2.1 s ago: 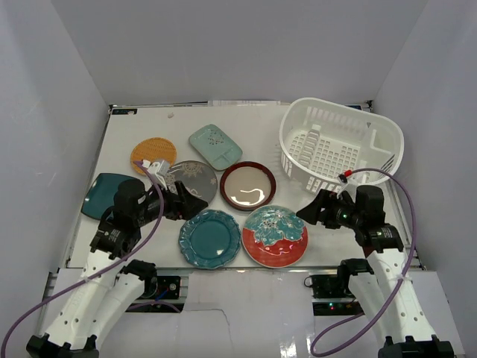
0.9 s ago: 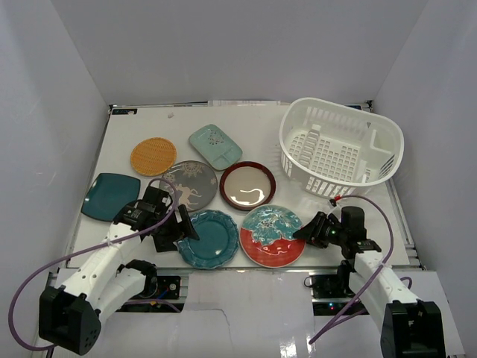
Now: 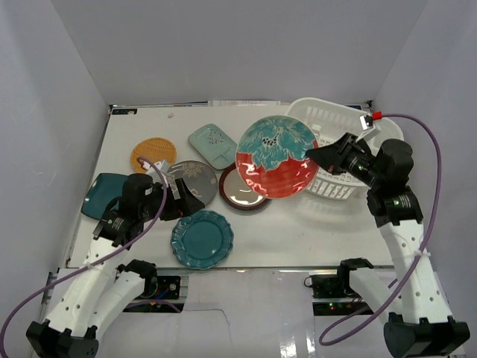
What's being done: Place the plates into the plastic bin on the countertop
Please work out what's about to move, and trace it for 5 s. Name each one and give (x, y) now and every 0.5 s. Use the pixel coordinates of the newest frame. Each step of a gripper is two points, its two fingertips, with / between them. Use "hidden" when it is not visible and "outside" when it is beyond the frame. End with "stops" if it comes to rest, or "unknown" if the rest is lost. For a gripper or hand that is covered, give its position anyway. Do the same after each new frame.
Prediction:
red and teal floral plate: (277, 157) (333, 144) (327, 157) stops
teal scalloped plate: (202, 239) (202, 239) (202, 239) (202, 239) (202, 239) (196, 241) (237, 177) (314, 127) (328, 150) (336, 159) (337, 158)
robot's left gripper: (185, 208)/(203, 205) (192, 195)/(209, 196) (192, 190)/(210, 194) (187, 187)/(206, 191) (175, 177)/(197, 180) (174, 178)/(196, 181) (165, 178)/(188, 178) (171, 183)/(193, 180) (172, 219)/(190, 207) (169, 210)/(183, 196) (171, 196)/(171, 196)
robot's right gripper: (308, 150)/(308, 150) (353, 144)/(354, 145) (344, 146)/(359, 160) (279, 152)/(290, 152) (234, 235)/(246, 235) (219, 237)/(219, 237) (258, 182)/(259, 182) (349, 139)/(349, 139) (342, 152)/(348, 159) (342, 148)/(360, 160) (299, 170)/(317, 172)

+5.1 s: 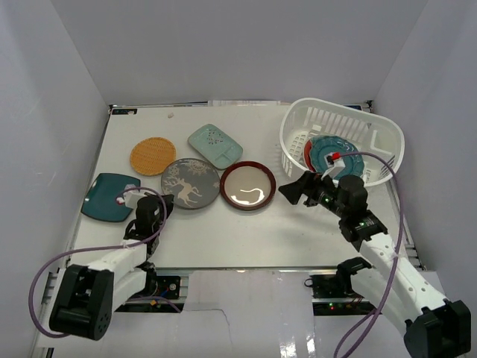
grey reindeer plate: (190, 183) (196, 190) (207, 189) (231, 182) (284, 166) (333, 153) (335, 158) stops
beige plate with dark red rim: (248, 186) (248, 186) (248, 186) (248, 186) (248, 186) (248, 186) (249, 185) (247, 188) (242, 201) (243, 207) (271, 177)
robot's left gripper: (171, 195)/(171, 195) (167, 199)/(167, 199) (180, 192)/(180, 192) (190, 185)/(196, 182) (205, 191)/(215, 183) (216, 199)/(228, 192) (225, 186)/(234, 183) (225, 185)/(226, 184) (214, 203)/(215, 202) (218, 203)/(219, 203) (205, 175)/(218, 176)
robot's right gripper: (280, 187)/(297, 186) (242, 208)/(257, 205) (227, 188)/(241, 187) (261, 159)/(261, 159) (353, 140)/(353, 141) (353, 152)/(359, 159) (351, 149)/(367, 163) (347, 152)/(365, 164) (265, 183)/(282, 175) (261, 202)/(275, 198) (272, 175)/(273, 175)

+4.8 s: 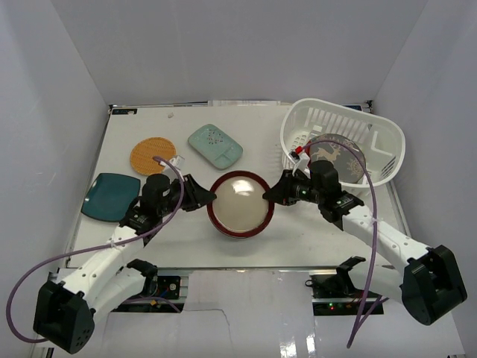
beige plate with dark red rim: (241, 204) (322, 134) (337, 150) (336, 151) (336, 156) (340, 158) stops
robot's left gripper: (212, 196)/(216, 195) (182, 170)/(200, 176) (181, 187)/(200, 192) (180, 187)/(199, 192) (179, 186)/(198, 191) (173, 180)/(193, 183) (155, 158)/(179, 158) (158, 170)/(179, 160) (131, 208)/(138, 186) (135, 236)/(136, 213) (129, 223)/(124, 205)
robot's right gripper: (263, 195)/(264, 194) (345, 141)/(346, 141) (356, 155)/(360, 160) (350, 149)/(367, 163) (340, 145)/(361, 156) (300, 153)/(322, 157) (184, 193)/(197, 189) (190, 212)/(201, 206) (212, 225)/(221, 214) (225, 222)/(233, 213) (224, 225)/(232, 215)

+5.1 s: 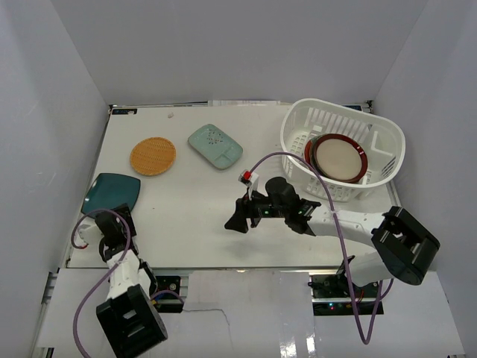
dark teal square plate: (111, 197) (109, 194) (109, 194) (109, 194) (108, 190) (110, 181) (111, 174) (130, 159) (182, 148) (207, 150) (270, 142)
robot's left gripper: (129, 220)/(124, 204) (127, 211)/(126, 210) (120, 199)/(120, 199) (125, 225)/(122, 205) (122, 210)/(120, 197) (124, 200)/(124, 200) (124, 196)/(124, 196) (135, 186)/(135, 186) (173, 176)/(173, 176) (190, 174)/(190, 174) (201, 171)/(207, 167)
robot's right gripper: (224, 226)/(232, 216) (223, 227)/(230, 218) (223, 228)/(230, 218) (223, 228)/(230, 219) (223, 228)/(230, 219) (223, 228)/(230, 219) (221, 225)/(228, 216) (213, 197)/(223, 185) (215, 164)/(228, 157) (221, 158)/(227, 156) (258, 143)/(259, 143)

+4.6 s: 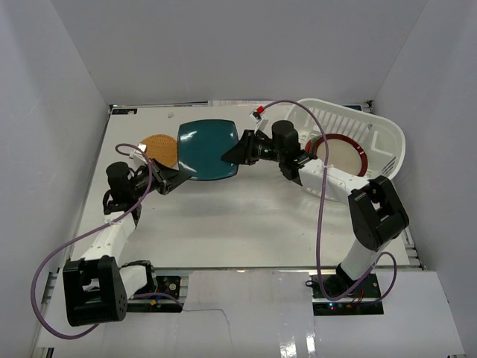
dark teal square plate: (208, 150) (281, 141) (335, 136) (337, 147) (341, 157) stops
pale green rectangular plate: hidden hidden (215, 146) (215, 146) (215, 146) (217, 150) (222, 164) (227, 174) (285, 149) (339, 135) (343, 155)
robot's left gripper: (190, 174)/(191, 174) (203, 171)/(209, 168) (208, 180)/(219, 176) (202, 178)/(214, 168) (197, 164)/(210, 153) (204, 150)/(204, 150) (203, 167)/(203, 167) (212, 173)/(212, 173) (198, 173)/(210, 168) (193, 184)/(207, 176) (186, 176)/(201, 164)
robot's right gripper: (223, 157)/(225, 157) (276, 137)/(277, 138) (343, 149)/(344, 151) (344, 153)/(361, 166) (339, 146)/(361, 156) (268, 158)/(287, 153) (242, 162)/(260, 155) (239, 171)/(248, 168) (291, 143)/(292, 143) (353, 153)/(354, 153) (355, 145)/(371, 160)

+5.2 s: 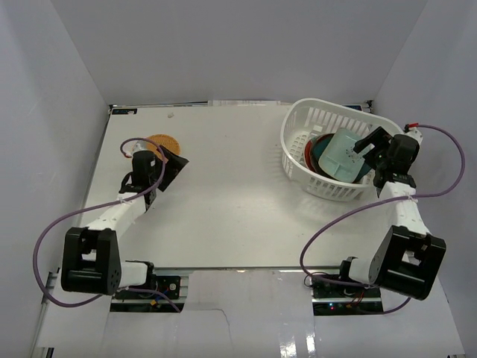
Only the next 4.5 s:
orange woven plate: (157, 153) (157, 153) (161, 153) (194, 162) (208, 165) (288, 135) (326, 134) (318, 139) (308, 135) (307, 135)
robot's left gripper: (173, 176)/(185, 160) (144, 180)/(150, 163) (150, 162)/(150, 162) (181, 173)/(181, 173) (191, 174)/(191, 174) (194, 170)/(200, 167) (208, 187)/(217, 191) (207, 182)/(217, 187) (204, 172)/(216, 177) (180, 137)/(195, 155)
robot's right gripper: (357, 142)/(374, 157) (273, 156)/(291, 152) (241, 186)/(258, 176) (222, 170)/(239, 163) (223, 168)/(240, 164) (279, 140)/(279, 140) (359, 141)/(360, 141) (360, 141)/(374, 158) (327, 144)/(345, 152) (337, 132)/(360, 127)

